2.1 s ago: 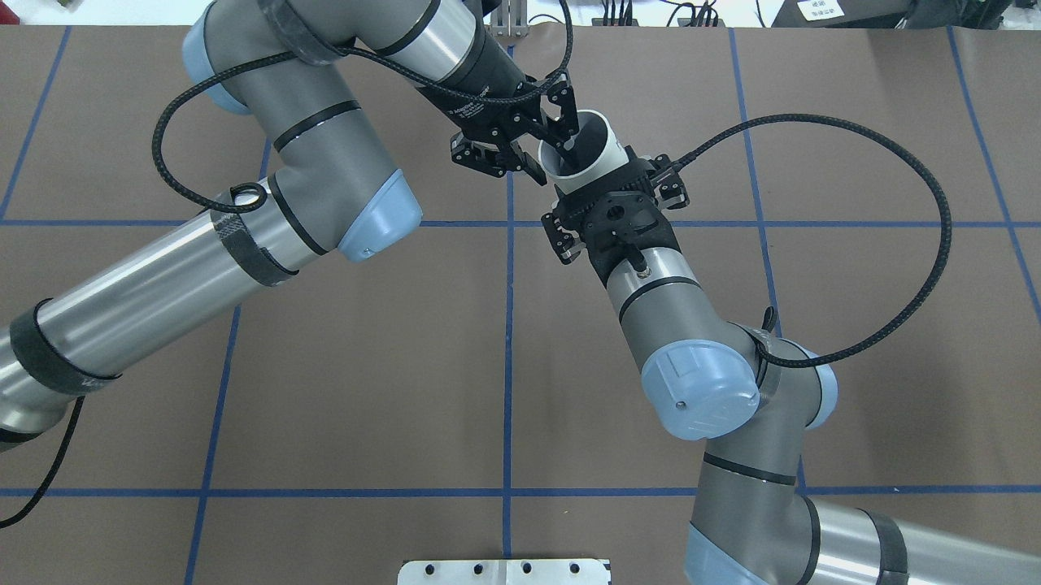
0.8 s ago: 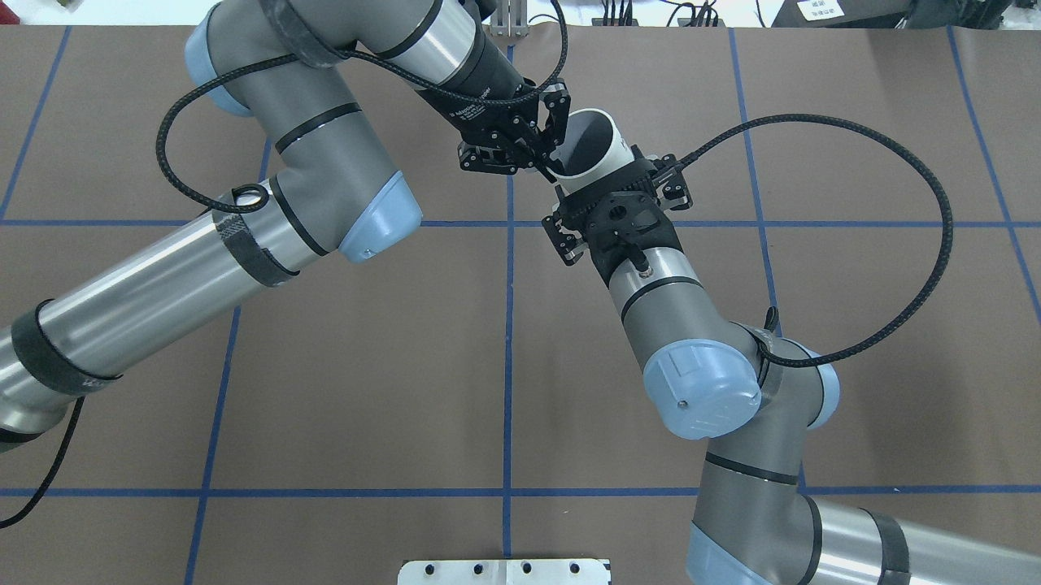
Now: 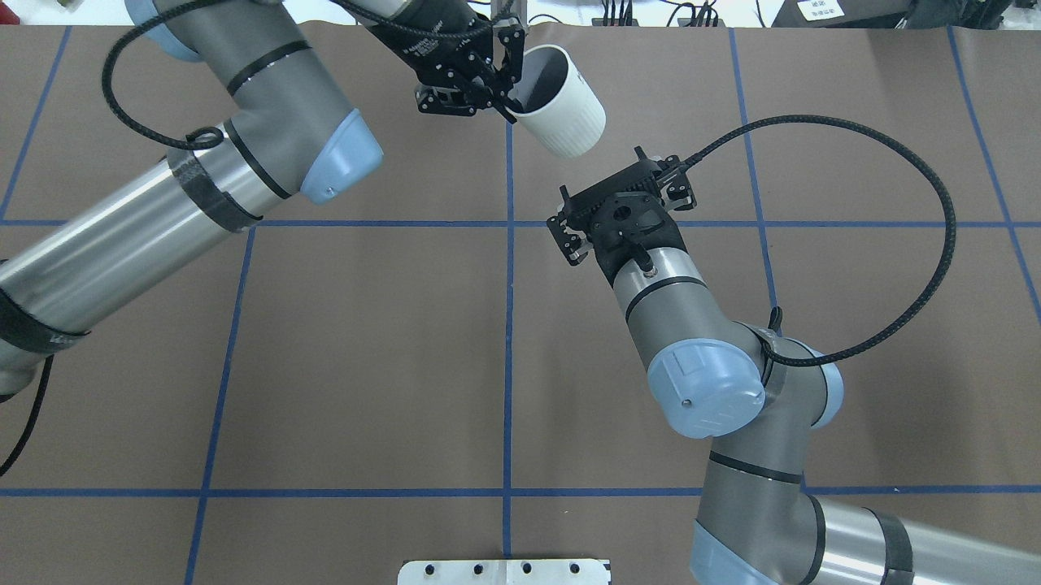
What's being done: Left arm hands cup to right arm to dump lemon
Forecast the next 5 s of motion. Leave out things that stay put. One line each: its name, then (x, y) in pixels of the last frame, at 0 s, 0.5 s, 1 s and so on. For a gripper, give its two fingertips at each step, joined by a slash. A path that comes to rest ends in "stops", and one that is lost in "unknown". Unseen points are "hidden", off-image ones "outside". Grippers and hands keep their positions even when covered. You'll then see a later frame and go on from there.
white mug: (558, 101) (480, 50) (357, 50) (228, 57) (132, 91) (91, 168) (58, 238) (77, 261) (86, 283) stops
robot's left gripper: (509, 110)/(512, 108) (394, 40)/(396, 38) (280, 4)/(283, 2) (172, 2)/(174, 2) (84, 91)/(87, 91) (35, 183)/(38, 184) (16, 231)/(19, 232) (37, 255)/(40, 255) (41, 278)/(52, 278) outside/(57, 269) outside/(22, 199)
robot's right gripper: (564, 187)/(631, 152) (573, 175)/(641, 140) (628, 137)/(692, 104) (757, 108)/(822, 79) (900, 88)/(964, 64) (984, 122)/outside (1019, 175)/outside (1024, 190)/outside (1018, 191)/outside (1026, 195)/outside outside

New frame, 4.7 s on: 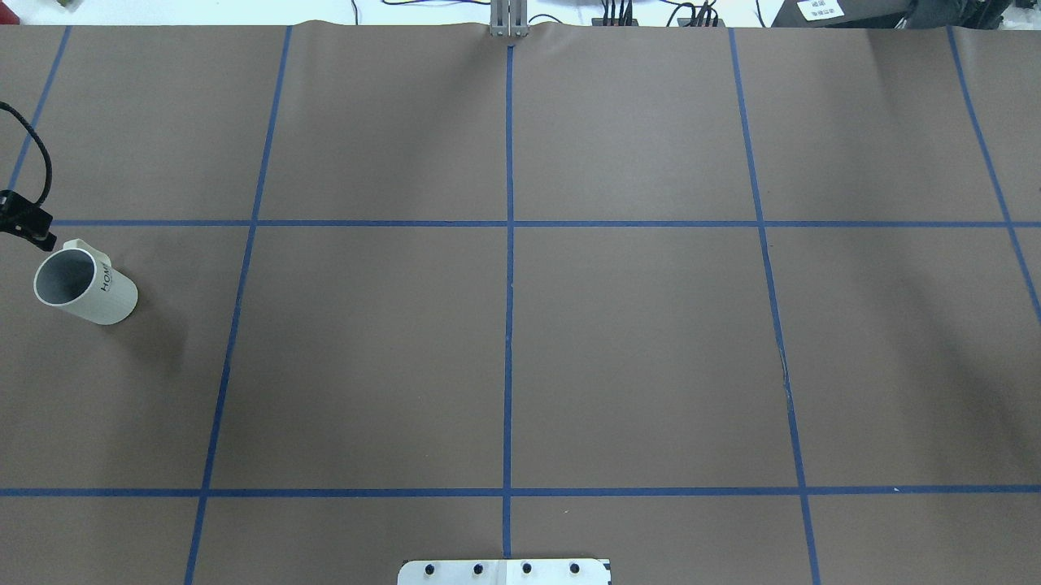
robot's left gripper: outside/(49, 244) outside outside outside outside outside outside outside outside stops

